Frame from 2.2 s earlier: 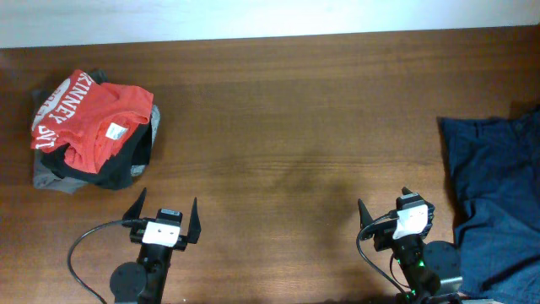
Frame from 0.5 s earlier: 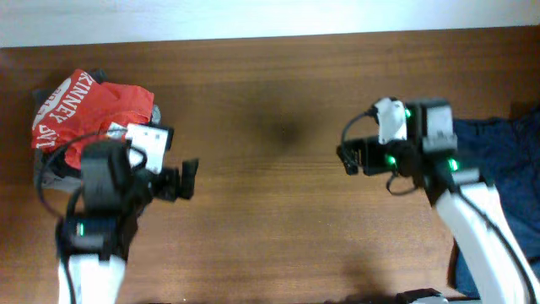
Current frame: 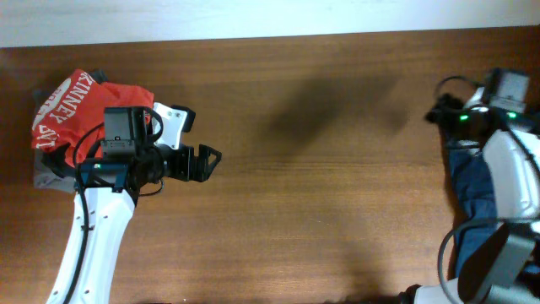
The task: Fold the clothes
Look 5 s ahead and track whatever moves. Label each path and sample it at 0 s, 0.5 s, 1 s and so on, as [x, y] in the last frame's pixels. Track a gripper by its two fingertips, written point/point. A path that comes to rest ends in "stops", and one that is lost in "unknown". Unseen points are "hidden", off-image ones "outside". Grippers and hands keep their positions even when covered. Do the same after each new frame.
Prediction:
navy blue shorts: [505, 207] [505, 207] [454, 176] [387, 159] [387, 159] [384, 160] [360, 164] [328, 169] stops
robot's left gripper: [185, 147]/[218, 155] [188, 146]/[219, 154] [188, 146]/[219, 153] [186, 139]/[219, 147] [244, 136]/[267, 145] [268, 154]/[282, 154] [240, 171]/[240, 171] [215, 173]/[215, 173] [212, 173]/[212, 173] [209, 173]/[211, 173] [204, 173]/[210, 171]
robot's right gripper: [434, 109]/[462, 132] [437, 128]/[457, 141] [369, 124]/[369, 124] [278, 161]/[289, 151] [360, 108]/[386, 111] [405, 105]/[429, 116] [426, 111]/[437, 117] [385, 135]/[409, 140] [420, 135]/[420, 135] [430, 95]/[455, 104] [393, 124]/[403, 129]

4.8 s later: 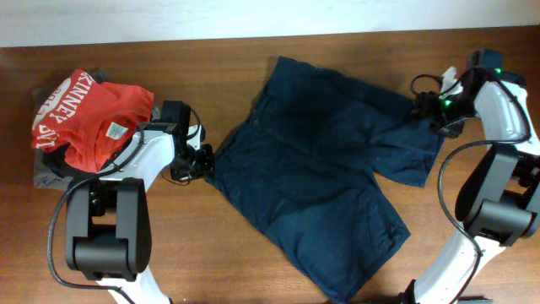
navy blue shorts: [326, 167] [320, 167] [301, 164] [281, 166] [281, 166] [283, 170] stops
robot's left gripper: [209, 173]/[210, 173] [194, 176]/[219, 170] [188, 160]/[216, 153] [187, 158]/[217, 151] [212, 120]/[216, 121] [222, 138]/[232, 140] stops
robot's right gripper: [403, 119]/[425, 129] [369, 124]/[370, 124] [323, 103]/[323, 103] [311, 102]/[322, 104] [356, 129]/[371, 134] [374, 149]/[374, 149] [390, 133]/[402, 138] [383, 102]/[394, 107] [378, 97]/[385, 101] [380, 93]/[389, 99] [375, 95]/[384, 99]

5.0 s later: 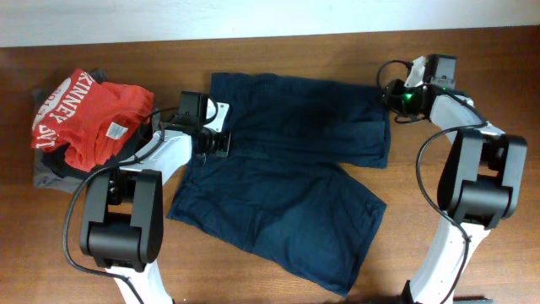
navy blue shorts: [285, 172] [285, 172] [284, 172] [283, 171] [285, 169] [286, 165] [293, 159] [299, 154] stops
robot's left gripper: [224, 141]/[233, 143] [224, 141]/[233, 143] [223, 140]/[239, 143] [219, 133]/[240, 136] [197, 111]/[226, 118] [188, 115]/[221, 122] [188, 116]/[221, 123] [184, 157]/[219, 161] [197, 206]/[219, 207] [199, 210]/[219, 211] [199, 210]/[219, 211]
robot's right gripper: [375, 95]/[384, 99] [381, 90]/[381, 90] [397, 66]/[401, 68] [416, 78]/[430, 87] [367, 173]/[388, 178] [372, 192]/[378, 193] [389, 157]/[409, 166] [385, 197]/[406, 208] [380, 213]/[391, 218] [381, 214]/[397, 222] [381, 204]/[396, 211]

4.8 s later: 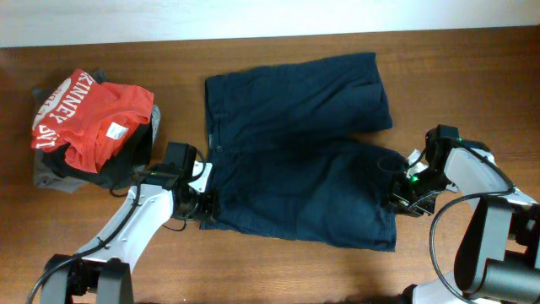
navy blue shorts: [299, 154] [299, 154] [299, 153] [304, 150] [310, 148] [310, 148] [310, 148] [309, 148] [308, 148] [300, 153] [287, 160]
robot's left gripper: [199, 210]/[219, 211] [199, 210]/[219, 211] [200, 210]/[219, 211] [200, 210]/[219, 211] [198, 212]/[220, 213] [208, 220]/[232, 220] [209, 221]/[233, 221] [216, 239]/[240, 236] [222, 228]/[235, 225] [222, 249]/[222, 249] [215, 245]/[215, 245]
robot's right gripper: [382, 205]/[392, 211] [382, 210]/[392, 215] [383, 218]/[383, 218] [411, 192]/[412, 192] [411, 191]/[428, 202] [391, 232]/[407, 244] [391, 220]/[396, 225] [393, 224]/[393, 225] [393, 225]/[393, 225] [405, 209]/[405, 209] [421, 174]/[421, 174]

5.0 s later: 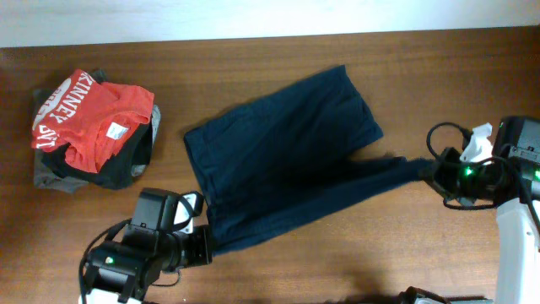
navy blue shorts: [287, 160] [289, 151] [291, 142] [294, 133] [293, 133] [292, 133] [292, 133] [287, 134] [282, 135] [275, 138] [271, 140]
robot's left gripper: [215, 245]/[215, 245] [212, 191]/[212, 191] [205, 151]/[205, 151] [202, 149]/[202, 149] [176, 155]/[209, 140] [193, 149]/[224, 147] [187, 135]/[217, 132] [191, 123]/[208, 122] [198, 125]/[198, 125] [172, 144]/[180, 143] [179, 121]/[179, 121]
robot's right gripper: [421, 174]/[421, 174] [395, 95]/[395, 95] [375, 81]/[375, 81] [365, 80]/[365, 80] [376, 73]/[386, 83] [357, 119]/[369, 126] [351, 125]/[365, 130] [351, 130]/[365, 135] [351, 133]/[365, 138] [352, 133]/[367, 138] [357, 131]/[362, 132]

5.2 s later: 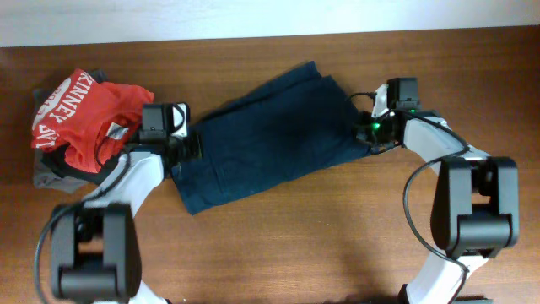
navy blue shorts: [271, 140] [284, 142] [297, 145] [310, 147] [306, 150] [301, 152] [300, 153] [300, 153] [300, 155] [299, 163] [297, 171]
robot's left gripper: [195, 143]/[195, 143] [195, 146]/[202, 145] [223, 134]/[230, 134] [225, 172]/[231, 172] [219, 195]/[224, 196] [215, 174]/[232, 177] [164, 178]/[200, 168] [195, 184]/[221, 168] [205, 179]/[220, 169] [223, 176]/[225, 175] [202, 194]/[203, 194]
robot's right gripper: [352, 133]/[357, 134] [383, 161]/[384, 161] [394, 134]/[402, 139] [359, 118]/[360, 119] [360, 105]/[360, 105] [379, 102]/[384, 108] [369, 105]/[377, 110] [357, 113]/[367, 116] stops

